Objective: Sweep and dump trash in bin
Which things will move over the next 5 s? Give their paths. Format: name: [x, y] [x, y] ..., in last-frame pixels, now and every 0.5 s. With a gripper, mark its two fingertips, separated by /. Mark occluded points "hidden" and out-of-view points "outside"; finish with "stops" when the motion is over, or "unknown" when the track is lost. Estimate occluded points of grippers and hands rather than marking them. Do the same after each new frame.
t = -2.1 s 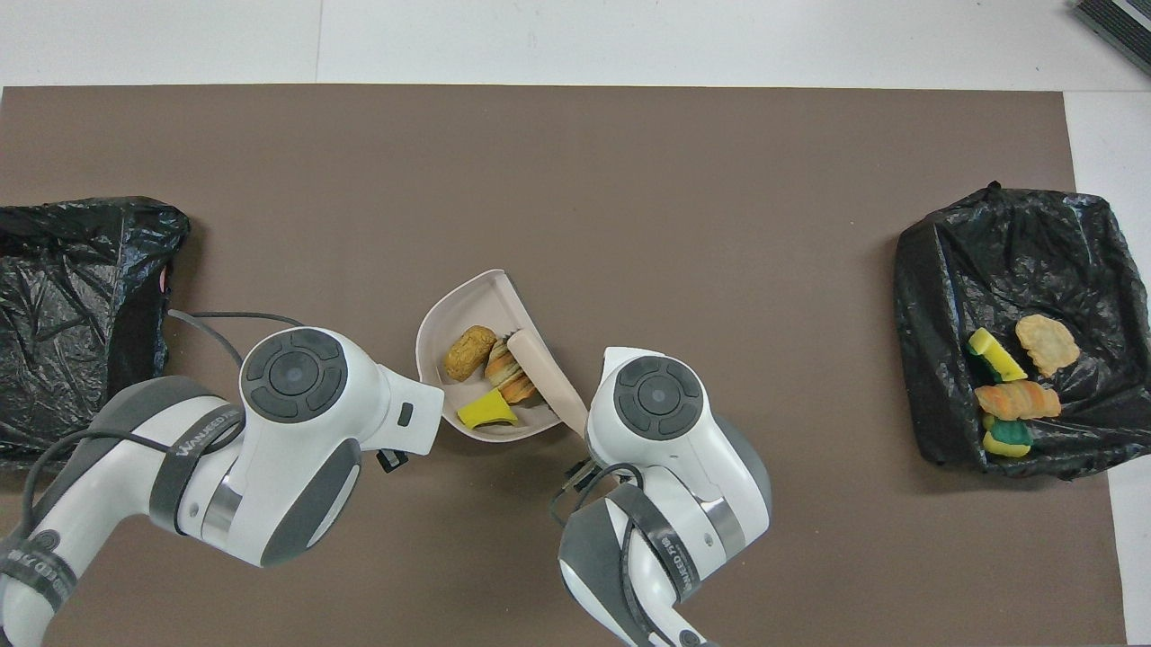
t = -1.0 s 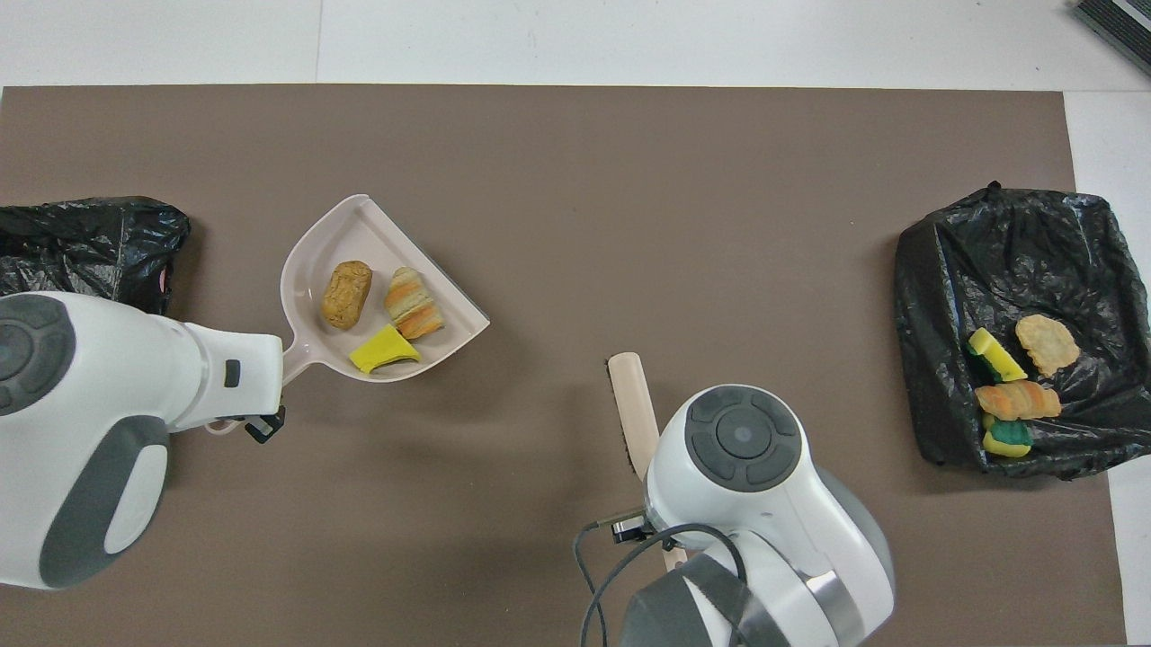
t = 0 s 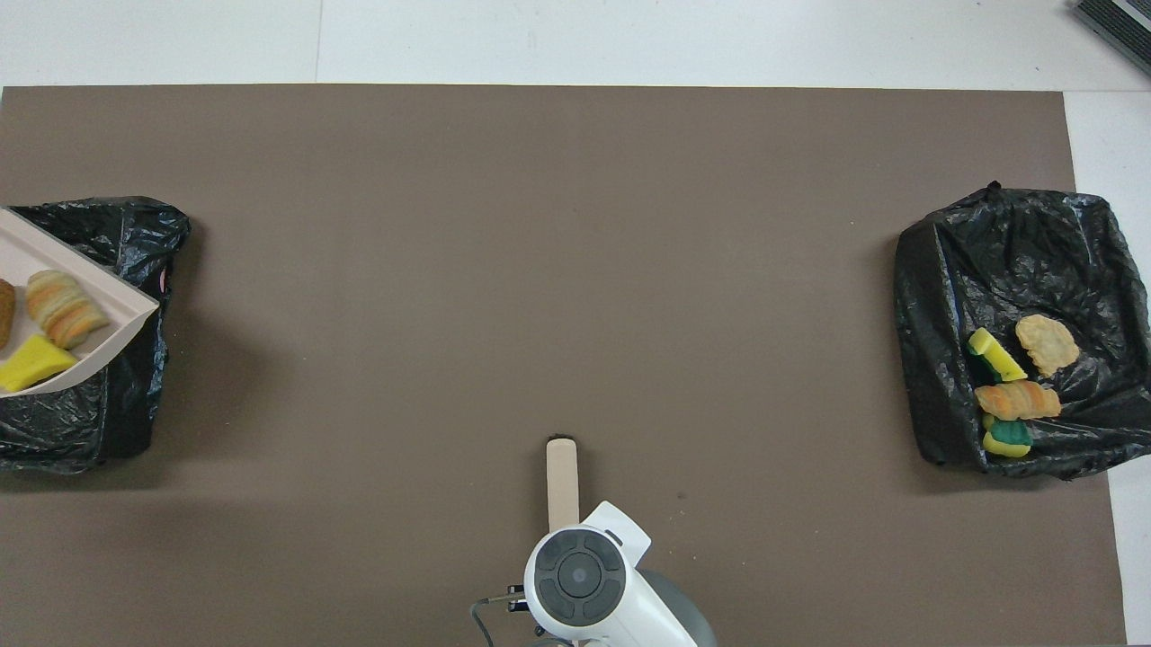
beige dustpan: [18, 318] [5, 352] [0, 375] [0, 379] [0, 379] hidden hidden [0, 380] [0, 377] [0, 372] [7, 322]
brown oval nugget: [0, 313] hidden [18, 311] [19, 301] [25, 286] [33, 284] [38, 288] [38, 288] [38, 288] [38, 288] hidden
striped croissant piece: [65, 309] [20, 343] [7, 361] [44, 356] [68, 349] stops
yellow sponge wedge: [32, 365] hidden hidden hidden hidden hidden hidden [4, 348] [20, 343] [23, 397] [23, 399]
robot's right gripper: [588, 598]/[555, 601] [613, 560]/[539, 565] [714, 460]/[633, 478] [872, 362]/[791, 391] [989, 319]/[899, 337] [1064, 306]/[969, 301] [1089, 302]/[991, 296] [1086, 308]/[988, 301] stops

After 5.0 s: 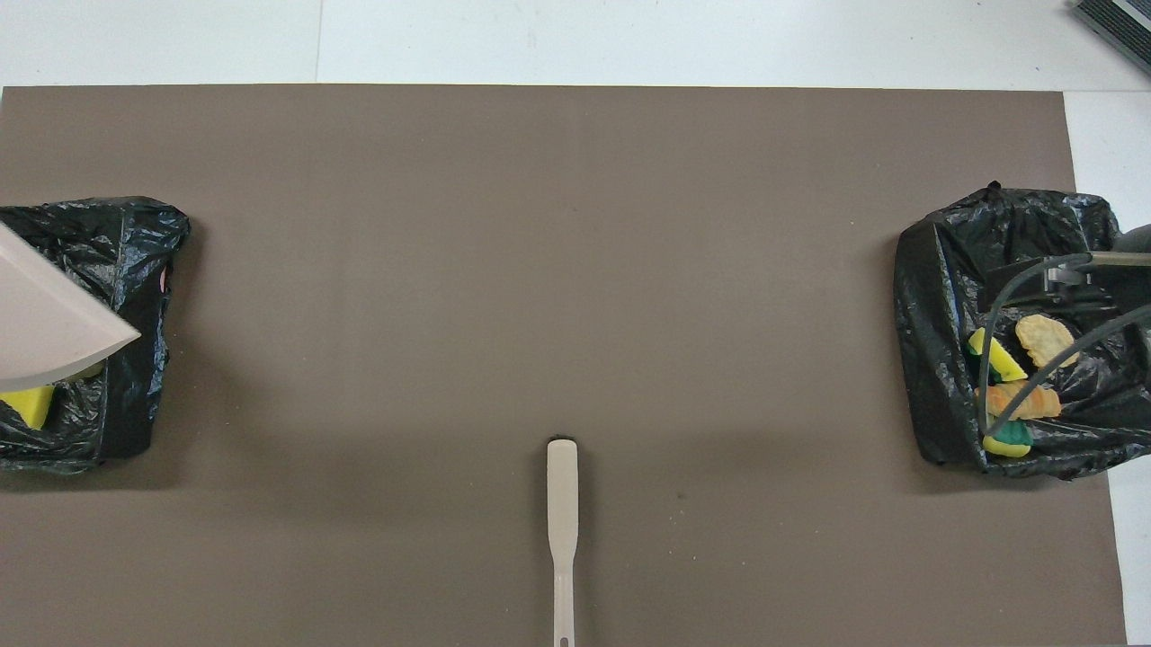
beige dustpan: [7, 320] [202, 270] [412, 280] [502, 263] [521, 262] [528, 261] stops
robot's left gripper: outside [184, 370]/[153, 359] [363, 354]/[336, 349] [489, 339]/[464, 338] [521, 338]/[497, 339] [530, 339]/[507, 339] [547, 337]/[515, 339] [482, 291]/[415, 305] [319, 294]/[241, 302] [228, 293]/[141, 303] [195, 280]/[103, 289]

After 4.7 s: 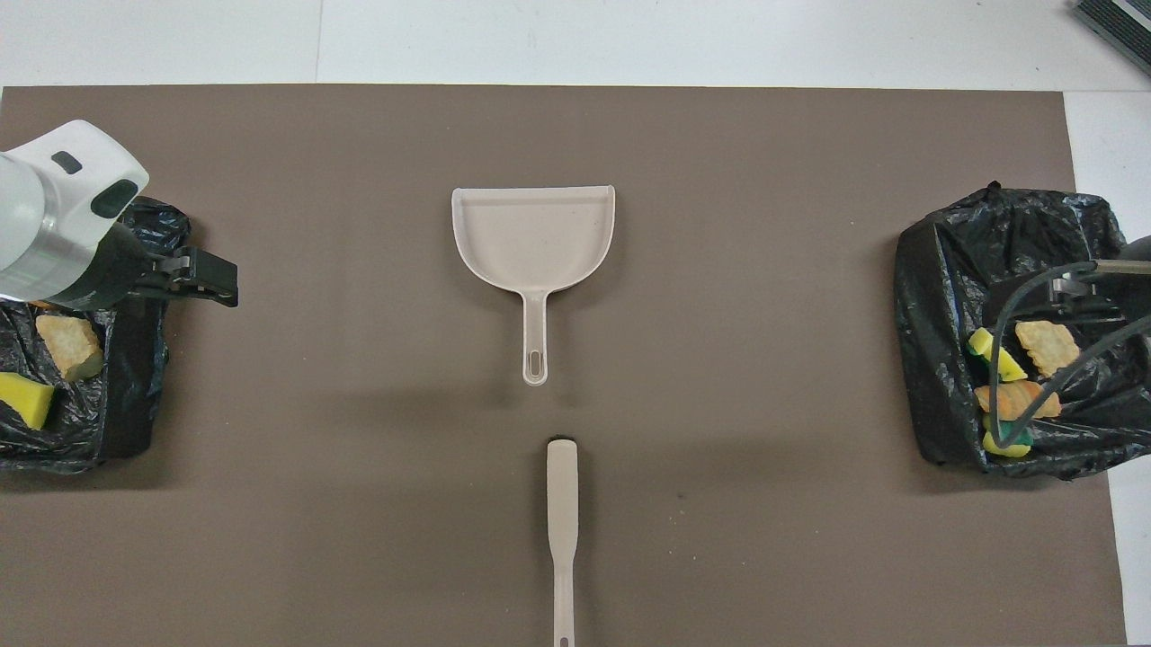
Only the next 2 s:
robot's left gripper: [221, 292]/[131, 301] [150, 268]/[49, 279] [62, 295]/outside [57, 292]/outside [59, 308]/outside

